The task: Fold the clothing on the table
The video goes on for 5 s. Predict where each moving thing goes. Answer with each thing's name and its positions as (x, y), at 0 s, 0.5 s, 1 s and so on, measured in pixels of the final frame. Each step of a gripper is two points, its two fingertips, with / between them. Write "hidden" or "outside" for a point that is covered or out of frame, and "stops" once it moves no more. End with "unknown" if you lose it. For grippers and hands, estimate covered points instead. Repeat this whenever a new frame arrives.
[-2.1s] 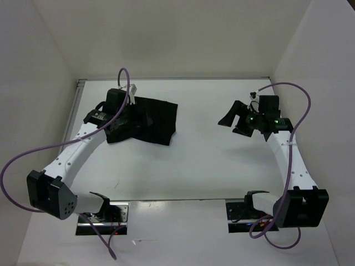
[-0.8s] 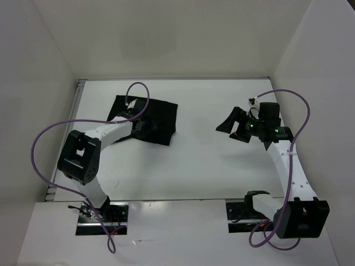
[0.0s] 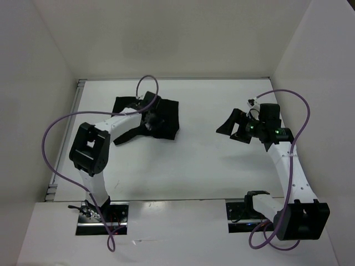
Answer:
black cloth: (146, 118) (187, 113) (191, 130) (167, 135) (177, 117) (181, 128) (182, 142) (180, 111) (194, 115) (207, 137) (191, 145)
robot's left gripper: (160, 126)/(160, 126) (212, 83)/(212, 83) (154, 139)/(154, 139) (154, 148)/(154, 148) (171, 81)/(171, 81) (158, 132)/(158, 132) (178, 111)/(178, 111) (160, 87)/(160, 87) (199, 115)/(199, 115) (169, 107)/(169, 107) (163, 156)/(163, 156)
robot's right gripper: (217, 130)/(230, 136) (220, 128)/(233, 133) (221, 127)/(234, 132) (212, 134)/(226, 140) (217, 128)/(230, 134) (221, 126)/(235, 132) (221, 126)/(235, 133) (224, 126)/(238, 132) (224, 125)/(238, 132) (224, 126)/(238, 132) (222, 130)/(233, 135)

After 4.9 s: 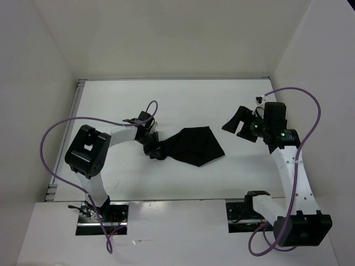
robot's left gripper: (163, 157)/(163, 157) (163, 150)/(163, 150) (162, 149)/(162, 149) (162, 148)/(162, 148) (162, 148)/(162, 148) (161, 148)/(161, 148) (152, 135)/(152, 135) (153, 128)/(153, 128) (151, 127)/(151, 127) (160, 128)/(160, 128) (157, 90)/(157, 90)
robot's right gripper: (223, 127)/(236, 133) (214, 143)/(220, 146) (208, 148)/(214, 152) (204, 148)/(209, 152) (201, 147)/(206, 150) (202, 144)/(202, 144) (216, 142)/(216, 142) (217, 139)/(217, 139) (215, 139)/(215, 139) (212, 123)/(212, 123) (221, 89)/(221, 89)

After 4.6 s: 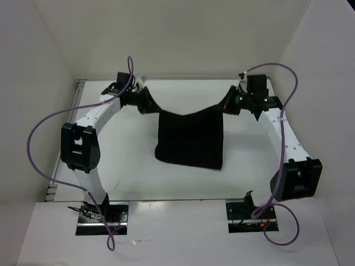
black cloth: (190, 140) (188, 143) (185, 146) (185, 149) (185, 149) (185, 149) (184, 150) (184, 151) (184, 153) (184, 156) (183, 143)
robot's left gripper: (163, 110)/(163, 110) (157, 109)/(157, 109) (158, 160)/(158, 160) (149, 160)/(160, 154) (147, 172)/(159, 166) (156, 172)/(160, 169) (159, 172)/(159, 172) (158, 172)/(158, 172) (158, 173)/(158, 173) (156, 177)/(156, 177) (164, 153)/(164, 153)
robot's right gripper: (215, 108)/(215, 108) (218, 106)/(218, 106) (209, 161)/(211, 162) (213, 168)/(219, 172) (214, 169)/(220, 173) (212, 164)/(218, 169) (212, 168)/(218, 173) (211, 176)/(216, 179) (207, 182)/(207, 182) (211, 183)/(211, 183) (204, 161)/(204, 161)

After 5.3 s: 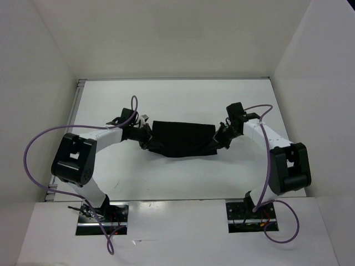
black cloth: (183, 139) (184, 135) (187, 130) stops
robot's left gripper: (164, 146)/(164, 146) (164, 138)/(165, 136) (162, 120)/(165, 109) (156, 120)/(158, 110) (163, 116)/(163, 116) (157, 114)/(166, 111) (158, 115)/(169, 114) (157, 112)/(168, 112) (157, 116)/(168, 116) (161, 114)/(165, 114) (164, 124)/(168, 122)
robot's right gripper: (208, 148)/(208, 148) (210, 137)/(210, 137) (212, 113)/(212, 115) (215, 102)/(218, 105) (210, 131)/(210, 131) (211, 119)/(214, 120) (212, 103)/(218, 105) (206, 113)/(211, 113) (211, 114)/(211, 114) stops

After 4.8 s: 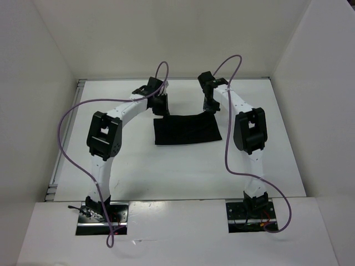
black cloth: (187, 130) (187, 130) (187, 130) (187, 130) (187, 130) (187, 130) (187, 130) (187, 130) (182, 127) (178, 126) (178, 126)
robot's left gripper: (168, 115)/(169, 115) (167, 126)/(171, 122) (167, 124)/(169, 120) (166, 126)/(168, 122) (161, 113)/(168, 109) (161, 116)/(166, 115) (160, 117)/(166, 117) (166, 118)/(166, 118) (161, 107)/(161, 107) (156, 121)/(156, 121) (155, 115)/(155, 115)

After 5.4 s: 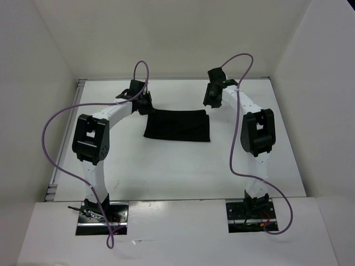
robot's left gripper: (155, 112)/(155, 112) (155, 114)/(155, 114) (155, 114)/(155, 114) (153, 116)/(153, 116) (151, 117)/(151, 117) (149, 132)/(149, 132) (153, 128)/(153, 128) (150, 121)/(150, 121) (149, 119)/(149, 119) (136, 111)/(148, 105) (154, 128)/(154, 128)
robot's right gripper: (206, 105)/(211, 107) (205, 115)/(210, 116) (201, 113)/(203, 113) (205, 110)/(205, 110) (208, 115)/(208, 115) (209, 141)/(209, 141) (201, 126)/(201, 126) (204, 113)/(204, 113) (204, 112)/(205, 112) (211, 102)/(219, 105) (203, 130)/(211, 132)

